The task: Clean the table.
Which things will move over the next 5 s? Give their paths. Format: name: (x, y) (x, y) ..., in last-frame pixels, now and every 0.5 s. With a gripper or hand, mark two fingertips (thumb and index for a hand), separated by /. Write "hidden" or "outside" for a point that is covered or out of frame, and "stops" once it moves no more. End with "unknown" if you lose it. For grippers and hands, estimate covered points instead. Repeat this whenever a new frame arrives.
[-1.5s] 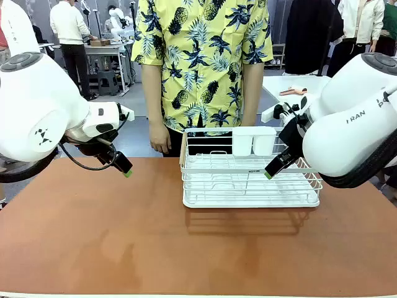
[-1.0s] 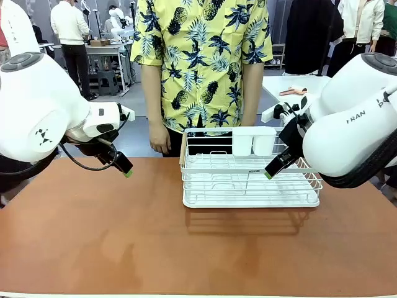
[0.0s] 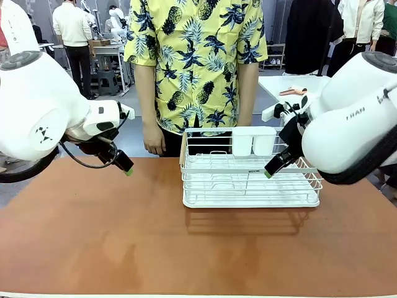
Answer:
pink-handled lint roller: (294, 91) (294, 91) (294, 91) (294, 91) (294, 91) (294, 91) (294, 91) (294, 91) (288, 91) (255, 90) (223, 90)
hand on the left: (164, 150)/(161, 155) (168, 150)/(164, 155) (171, 151)/(167, 156) (174, 151)/(170, 156) (177, 152)/(173, 156) (184, 151)/(180, 155) (208, 145)/(204, 150) (232, 140)/(228, 146) (247, 133)/(243, 139) (226, 119)/(221, 124) (205, 105)/(200, 110)
hand on the right: (237, 147)/(240, 154) (239, 147)/(242, 154) (241, 147)/(244, 154) (243, 146)/(246, 153) (244, 144)/(247, 151) (247, 139)/(251, 146) (260, 123)/(270, 127) (273, 106)/(288, 108) (278, 92)/(296, 92) (251, 88)/(260, 91) (223, 84)/(225, 89)
robot's left gripper: (129, 173)/(108, 161) (112, 120)/(98, 130) (10, 94)/(23, 127) outside outside outside stops
robot's right gripper: (290, 160)/(268, 173) (299, 132)/(280, 120) (352, 126)/(346, 93) outside stops

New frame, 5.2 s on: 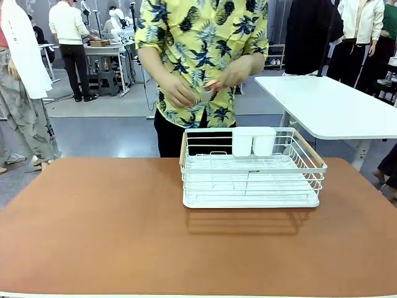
pink-handled lint roller: (210, 89) (164, 95) (118, 101) (94, 104) (85, 105) (76, 105) (73, 106) (71, 107) (73, 106) (74, 105) (76, 105)
hand on the left: (197, 99)/(192, 104) (154, 99)/(146, 108) (111, 98)/(101, 112) (89, 97)/(78, 114) (81, 97)/(69, 114) (72, 97)/(61, 115) (69, 98)/(57, 116) (67, 99)/(55, 117) (69, 98)/(58, 117) (71, 97)/(60, 117) (73, 97)/(61, 118)
hand on the right: (212, 83)/(210, 89) (221, 106)/(221, 113) (231, 130)/(233, 138) (238, 141)/(240, 149) (243, 142)/(246, 150) (248, 144)/(251, 152) stops
robot's left gripper: outside outside outside outside outside outside outside outside (39, 64)/(28, 105) (38, 63)/(26, 104) (54, 72)/(35, 107)

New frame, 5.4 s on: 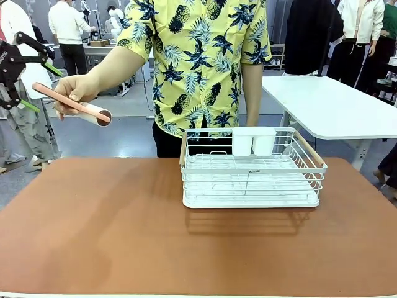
white wire dish rack: (252, 169) (252, 169) (252, 169) (252, 169) (252, 169) (252, 169) (252, 169) (252, 169) (252, 168) (247, 151) (238, 120)
hand on the left: (74, 97)/(61, 119) (74, 99)/(62, 120) (75, 100)/(63, 121) (76, 100)/(63, 121) (76, 98)/(63, 119) (79, 118)/(76, 132) (148, 141)/(142, 145) (161, 149)/(155, 151) (179, 149)/(167, 159) (191, 134)/(175, 152) (181, 111)/(166, 129)
hand on the right: (247, 145)/(250, 153) (247, 145)/(250, 153) (246, 145)/(249, 153) (246, 145)/(249, 153) (246, 145)/(249, 153) (246, 145)/(249, 153) (249, 146)/(253, 153) (270, 147)/(274, 153) (283, 148)/(292, 155) (286, 134)/(296, 144) (282, 110)/(289, 123)
robot's left gripper: (61, 77)/(40, 109) (72, 80)/(52, 110) (70, 86)/(56, 109) (69, 94)/(64, 102) stops

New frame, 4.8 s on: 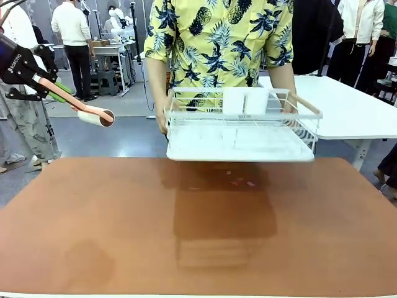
pink-handled lint roller: (81, 104) (81, 104) (81, 104) (81, 104) (79, 112) (83, 117) (91, 122) (102, 127) (115, 132) (148, 144) (172, 151)
white wire dish rack: (241, 126) (234, 111) (231, 102) (199, 92) (177, 86) (178, 82) (183, 81) (191, 81) (197, 81) stops
hand on the left: (181, 114)/(167, 133) (180, 108)/(164, 122) (176, 97)/(161, 114) (156, 86)/(144, 99) (140, 79)/(131, 91) (142, 77)/(134, 89) (148, 77)/(140, 88) (157, 78)/(148, 88) (163, 78)/(154, 88) stops
hand on the right: (283, 114)/(290, 127) (279, 104)/(288, 118) (274, 96)/(282, 109) (244, 86)/(252, 96) (219, 81)/(226, 91) (219, 77)/(226, 88) (223, 76)/(230, 86) (230, 77)/(237, 86) (235, 77)/(242, 86) stops
robot's left gripper: (68, 93)/(64, 100) (68, 93)/(64, 100) (68, 93)/(64, 100) (68, 93)/(64, 100) (68, 99)/(63, 106) (68, 103)/(62, 107) (89, 109)/(84, 113) (86, 109)/(82, 113) (108, 119)/(104, 122) (142, 133)/(139, 137) (164, 142)/(160, 145)

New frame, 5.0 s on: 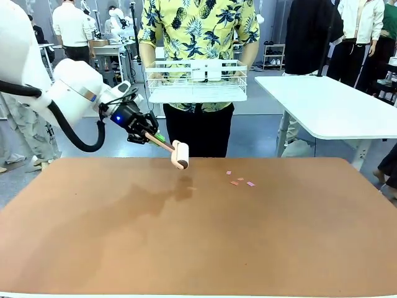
pink-handled lint roller: (172, 151) (175, 155) (179, 159) (184, 161) (188, 164) (193, 167) (203, 167) (213, 168) (227, 169) (237, 170) (248, 172)
small pink paper scrap: (229, 173) (229, 173) (229, 173) (229, 173) (229, 173) (229, 173) (229, 173) (229, 173) hidden (242, 165) hidden
red paper scrap: (240, 179) (240, 179) (240, 179) (240, 179) (240, 179) (240, 179) (240, 179) (240, 179) hidden hidden (262, 170)
red paper scrap: (234, 183) (234, 183) (234, 183) (234, 183) (234, 183) (234, 183) (234, 183) (234, 183) hidden hidden (267, 177)
robot's left gripper: (164, 142)/(160, 145) (168, 148)/(165, 151) (168, 147)/(165, 151) (174, 150)/(170, 154) (181, 157)/(178, 160) (185, 157)/(182, 161) (195, 158)/(191, 161) (205, 158)/(202, 162) (219, 160)/(215, 164) (231, 162)/(227, 166) (242, 164)/(239, 168)

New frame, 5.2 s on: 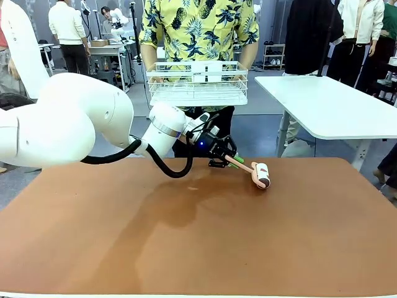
pink-handled lint roller: (252, 172) (248, 165) (241, 151) (187, 148) (133, 146) (91, 147) (75, 152) stops
white wire dish rack: (198, 84) (198, 84) (198, 84) (199, 85) (200, 86) (201, 87) (203, 87) (209, 88) (213, 91) (208, 106) (199, 137)
red paper scrap: (262, 170) (258, 162) (251, 149) (197, 149) (142, 149) (100, 153) (84, 161) (83, 163) stops
red paper scrap: (267, 177) (263, 169) (257, 156) (202, 157) (147, 159) (103, 164) (85, 173) (83, 176) stops
hand on the left: (163, 81)/(154, 91) (163, 82)/(155, 91) (163, 82)/(155, 91) (164, 82)/(156, 92) (166, 83)/(157, 92) (166, 83)/(157, 92) (168, 83)/(159, 93) (174, 83)/(164, 93) (177, 85)/(167, 96) (171, 95)/(161, 108) (158, 121)/(149, 132)
hand on the right: (234, 79)/(241, 89) (234, 80)/(241, 89) (234, 80)/(241, 89) (235, 81)/(242, 90) (235, 82)/(243, 91) (236, 83)/(244, 92) (239, 83)/(246, 92) (245, 83)/(253, 93) (249, 86)/(257, 97) (248, 97)/(255, 109) (242, 120)/(251, 132)
robot's left gripper: (243, 163)/(240, 167) (242, 151)/(239, 155) (231, 140)/(228, 144) (196, 139)/(191, 143) (142, 132)/(134, 135) (85, 128)/(76, 128) (75, 137)/(66, 137) stops

